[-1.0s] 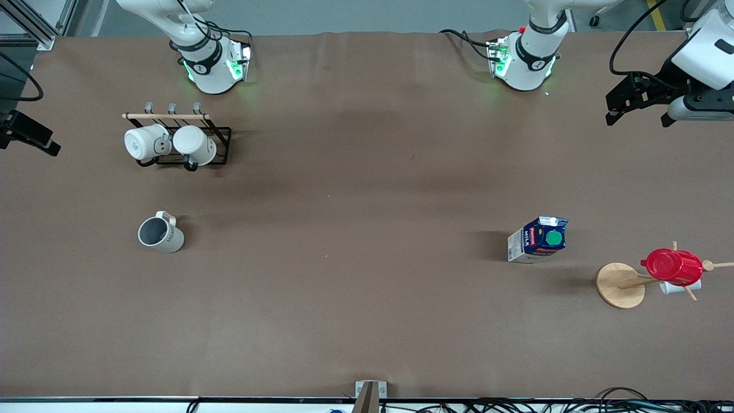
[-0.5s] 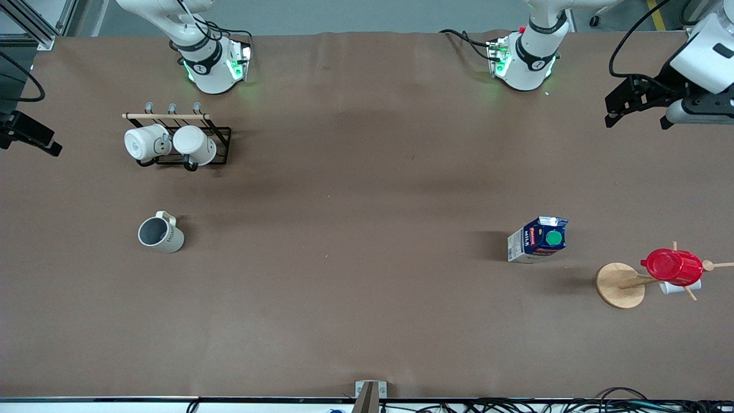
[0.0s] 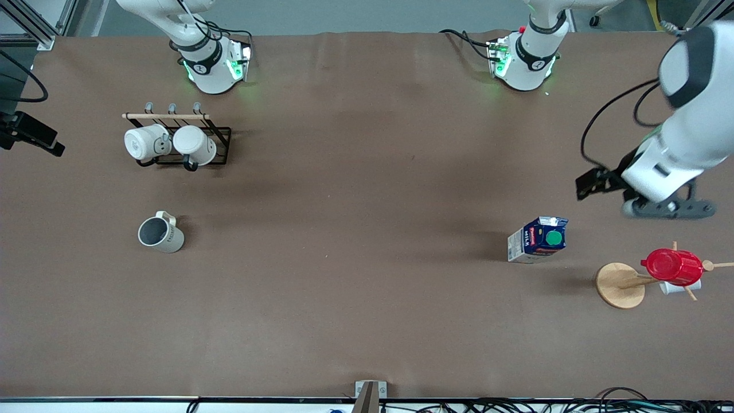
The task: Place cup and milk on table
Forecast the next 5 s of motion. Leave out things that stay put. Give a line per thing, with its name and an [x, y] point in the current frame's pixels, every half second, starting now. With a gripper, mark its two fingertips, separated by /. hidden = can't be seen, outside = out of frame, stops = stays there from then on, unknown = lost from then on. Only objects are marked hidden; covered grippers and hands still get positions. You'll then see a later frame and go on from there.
grey mug: [161, 233] [161, 233] [161, 233] [161, 233] [161, 233] [162, 232] [234, 228] [286, 222] [303, 214] [314, 209] [319, 209]
blue milk carton: [537, 240] [537, 240] [537, 240] [535, 239] [516, 233] [452, 214] [397, 201] [363, 194] stops
robot's left gripper: [580, 197]/[623, 198] [548, 221]/[585, 222] [540, 230]/[575, 231] [537, 235]/[567, 236] [524, 229]/[541, 230] [454, 207]/[469, 205] [388, 193]/[402, 190] [357, 191]/[370, 189] [352, 195]/[375, 190] [374, 211]/[409, 199] [446, 218]/[485, 208]
robot's right gripper: [15, 146]/[61, 152] [71, 200]/[110, 206] [107, 221]/[142, 222] [127, 230]/[156, 229] [142, 232]/[153, 231] [144, 234]/[145, 234] [207, 230]/[208, 231] [280, 219]/[281, 220] [291, 211]/[292, 212] [302, 204]/[303, 204] [305, 206]/[306, 206]

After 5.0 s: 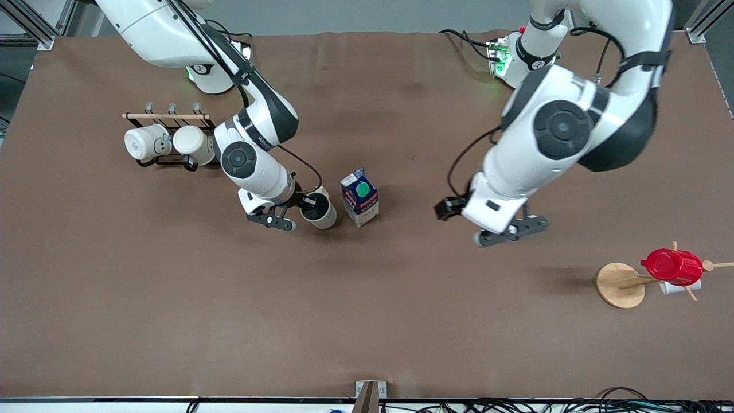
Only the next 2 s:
robot's left gripper: [443, 217]/[481, 207] [517, 219]/[563, 217] [571, 207]/[623, 204] [610, 184]/[664, 185] [607, 137]/[659, 142]
robot's right gripper: [305, 206]/[306, 206] [316, 205]/[317, 205] [303, 206]/[320, 210] [237, 201]/[271, 211] [58, 198]/[98, 208]

